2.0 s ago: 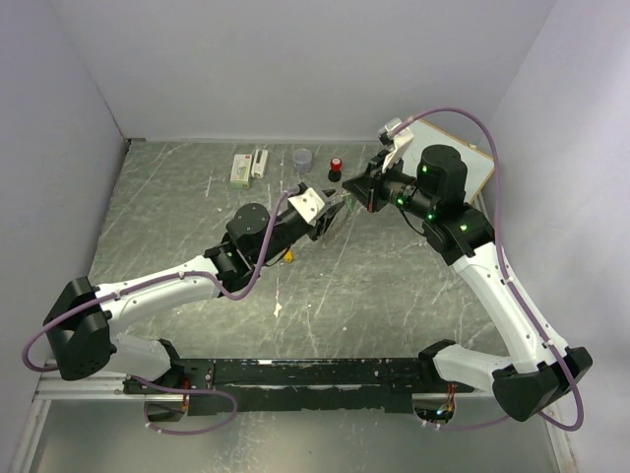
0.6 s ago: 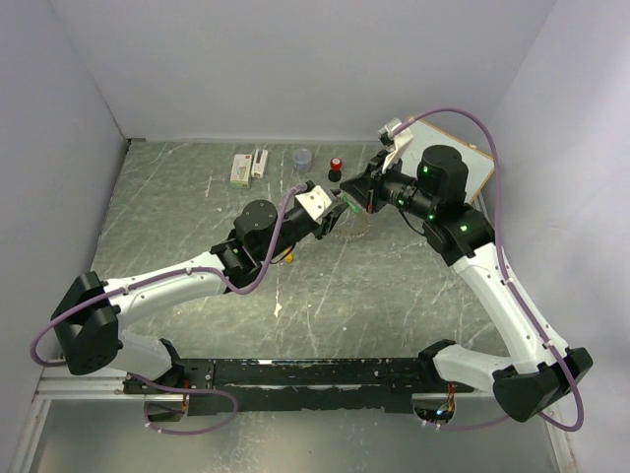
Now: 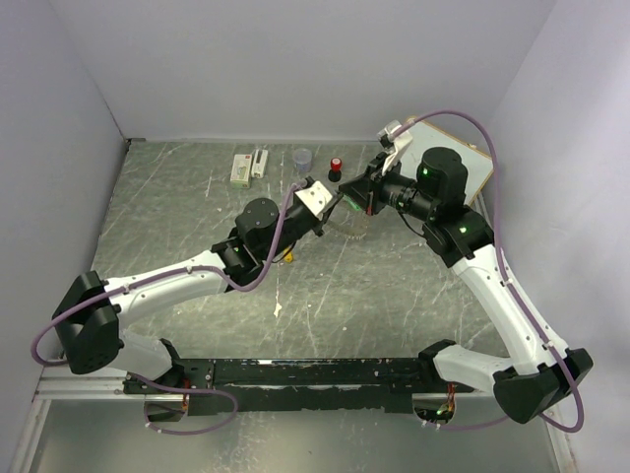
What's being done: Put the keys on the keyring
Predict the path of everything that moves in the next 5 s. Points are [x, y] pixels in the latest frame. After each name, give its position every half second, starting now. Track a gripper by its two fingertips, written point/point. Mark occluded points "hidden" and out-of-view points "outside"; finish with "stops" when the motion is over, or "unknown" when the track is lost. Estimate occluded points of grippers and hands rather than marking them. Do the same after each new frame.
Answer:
large metal keyring disc: [346, 216] [340, 215] [332, 217] [330, 218] [332, 220] [333, 222] [333, 223] [333, 221] [330, 218] [327, 218] [335, 208]
key with green tag: [351, 204] [345, 202] [339, 199] [338, 198] [340, 198] [344, 201] [348, 205] [347, 205] [340, 203] [340, 202] [348, 194]
robot's left gripper: [344, 193]/[344, 193] [340, 193]/[340, 193] [332, 188]/[332, 188] [330, 185]/[330, 185] [336, 196]/[336, 196] [338, 195]/[338, 195] [338, 197]/[338, 197] [336, 197]/[336, 197] [331, 193]/[331, 193] [324, 188]/[324, 188] [318, 182]/[323, 189]
robot's right gripper: [339, 186]/[340, 185] [342, 184]/[343, 182] [343, 195]/[356, 183] [343, 202]/[355, 188] [334, 200]/[345, 187] [333, 197]/[341, 187] [337, 192]/[338, 191] [336, 191]/[337, 190] [335, 186]/[336, 185] [335, 185]/[336, 184] [338, 182]/[339, 181]

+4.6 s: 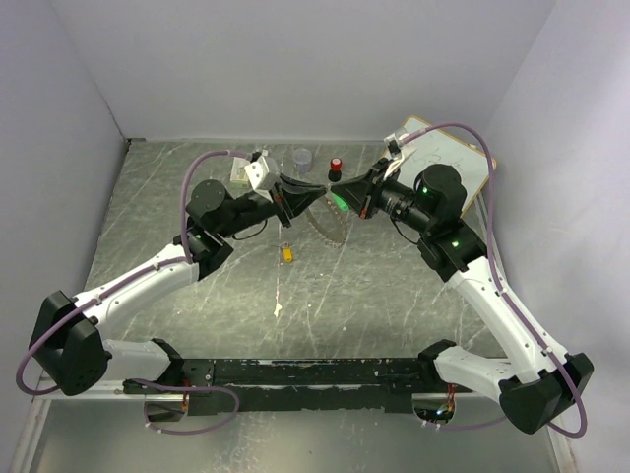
large metal keyring disc: [326, 218] [339, 204] [338, 207] [336, 209] [344, 207] [341, 210] [337, 212] [335, 210] [331, 206] [351, 198] [352, 203]
key with green tag: [340, 202] [351, 191] [353, 186] [354, 188] [353, 189] [353, 190] [353, 191] [350, 192] [347, 192] [357, 186] [359, 188]
robot's left gripper: [323, 187]/[323, 187] [303, 171]/[315, 188] [301, 167]/[314, 183] [321, 161]/[330, 178] [334, 170]/[339, 188] [345, 182]/[348, 191] [346, 184]/[346, 184] [337, 180]/[337, 180] [331, 178]/[331, 178] [308, 170]/[315, 182] [320, 161]/[327, 175]
robot's right gripper: [335, 185]/[336, 184] [346, 174]/[348, 173] [349, 169]/[350, 168] [349, 173]/[350, 172] [348, 174]/[349, 173] [347, 175]/[348, 174] [347, 174]/[349, 174] [345, 176]/[347, 175] [342, 177]/[343, 176] [353, 171]/[355, 171] [353, 173]/[354, 172]

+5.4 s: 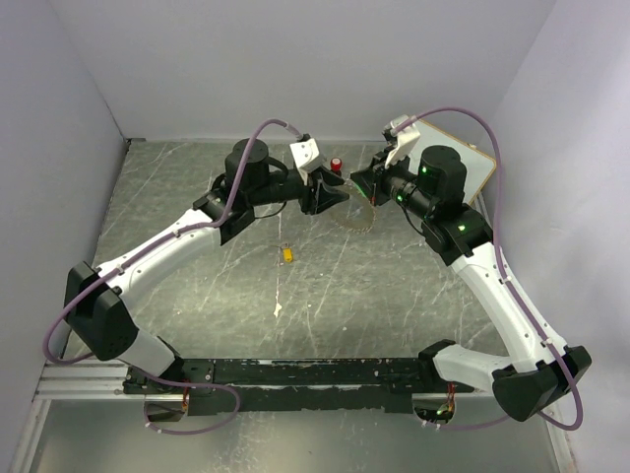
large metal keyring disc: [351, 208] [351, 204] [350, 205] [347, 205] [341, 205] [337, 206] [344, 209] [346, 205] [347, 200] [348, 202] [336, 213]
robot's left gripper: [343, 182]/[348, 196] [342, 180]/[348, 194] [343, 178]/[348, 189] [349, 182]/[349, 182] [342, 181]/[342, 181] [339, 180]/[339, 180] [339, 180]/[339, 180] [295, 154]/[316, 176] [282, 181]/[302, 200] [271, 193]/[293, 210] [270, 197]/[291, 214]
robot's right gripper: [352, 173]/[354, 173] [351, 175]/[352, 174] [349, 176]/[350, 175] [351, 175]/[352, 174] [353, 176]/[354, 175] [351, 177]/[352, 177] [351, 177]/[352, 177] [359, 173]/[360, 172] [351, 155]/[353, 154] [357, 169]/[359, 168] [330, 187]/[331, 186]

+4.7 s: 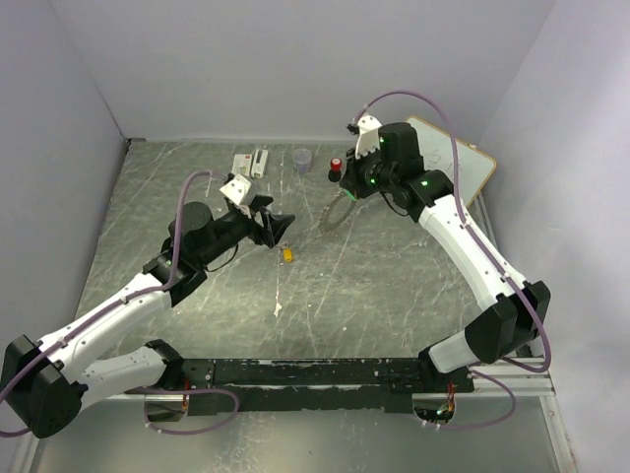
large metal keyring disc: [338, 210] [335, 216] [336, 217] [339, 220] [331, 217] [324, 216] [325, 232] [331, 251] [334, 257] stops
key with green tag: [349, 194] [356, 196] [351, 199] [344, 205] [335, 206] [333, 207] [340, 238] [349, 270] [351, 280] stops
robot's left gripper: [271, 198]/[292, 214] [269, 198]/[291, 214] [267, 198]/[289, 214] [265, 197]/[287, 212] [265, 197]/[287, 213] [262, 197]/[284, 212] [263, 201]/[285, 216] [266, 203]/[287, 217] [266, 203]/[287, 218] [260, 204]/[283, 219] [257, 203]/[280, 218]
robot's right gripper: [340, 183]/[342, 182] [351, 185]/[353, 185] [342, 188]/[344, 187] [334, 197]/[335, 197] [330, 196]/[331, 195] [323, 190]/[324, 189] [332, 228]/[333, 227] [342, 257]/[346, 256] [340, 254]/[348, 252] [312, 259]/[320, 255] [305, 255]/[315, 249]

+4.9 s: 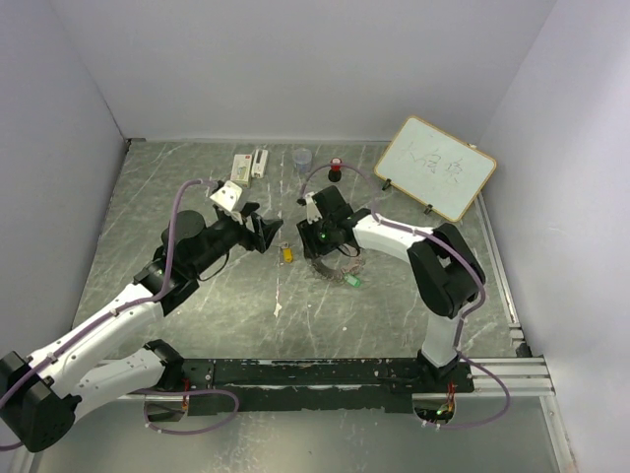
large metal keyring disc: [337, 258] [329, 242] [322, 224] [322, 213] [319, 210] [326, 213] [324, 215] [328, 216] [324, 222] [327, 223] [333, 218]
key with green tag: [351, 280] [341, 269] [326, 255] [312, 252] [318, 257] [331, 260] hidden [339, 252] [327, 261] [347, 261] [352, 254]
robot's left gripper: [257, 204]/[280, 218] [255, 203]/[278, 217] [256, 203]/[278, 217] [260, 200]/[282, 217] [271, 196]/[290, 216] [286, 187]/[302, 210] [298, 185]/[311, 208] [305, 181]/[316, 203] [315, 181]/[323, 203] [326, 194]/[327, 196] [326, 194]/[326, 194]
robot's right gripper: [305, 256]/[315, 250] [308, 247]/[310, 247] [323, 214]/[324, 214] [329, 203]/[330, 202] [325, 197]/[326, 196] [328, 193]/[328, 192] [327, 192]/[328, 190] [328, 193]/[328, 192] [325, 198]/[326, 197] [327, 193]/[328, 192] [328, 193]/[329, 191]

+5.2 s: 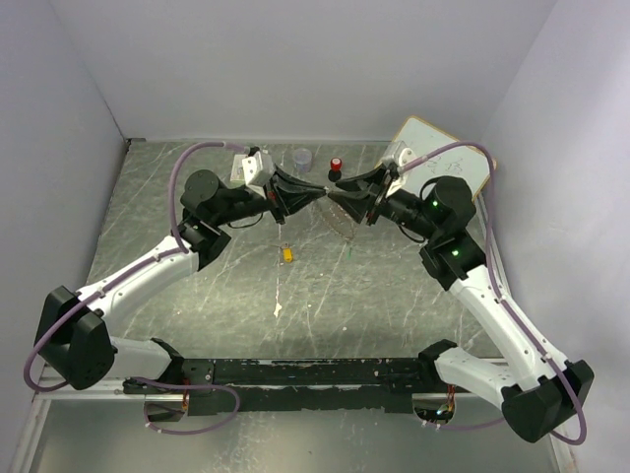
large metal keyring disc: [336, 215] [328, 212] [317, 217] [321, 223] [321, 217] [321, 211] [321, 206] [321, 200] [326, 202] [340, 199] [330, 198]
key with green tag: [349, 251] [328, 246] [303, 259] [321, 265] [323, 263] hidden hidden hidden [324, 238] [342, 236] [343, 237]
robot's left gripper: [325, 191]/[325, 191] [321, 190]/[321, 190] [320, 193]/[320, 193] [320, 198]/[320, 198] [317, 191]/[317, 191] [318, 184]/[318, 184] [326, 183]/[326, 183] [322, 181]/[322, 181] [321, 181]/[325, 184] [271, 157]/[304, 175] [275, 173]/[303, 192]
robot's right gripper: [329, 192]/[335, 182] [347, 180]/[359, 168] [342, 185]/[355, 172] [341, 190]/[356, 175] [328, 205]/[340, 188] [324, 203]/[335, 192] [316, 198]/[327, 190] [314, 197]/[326, 192] [323, 197]/[325, 196] [344, 198]/[346, 196] [336, 199]/[338, 197]

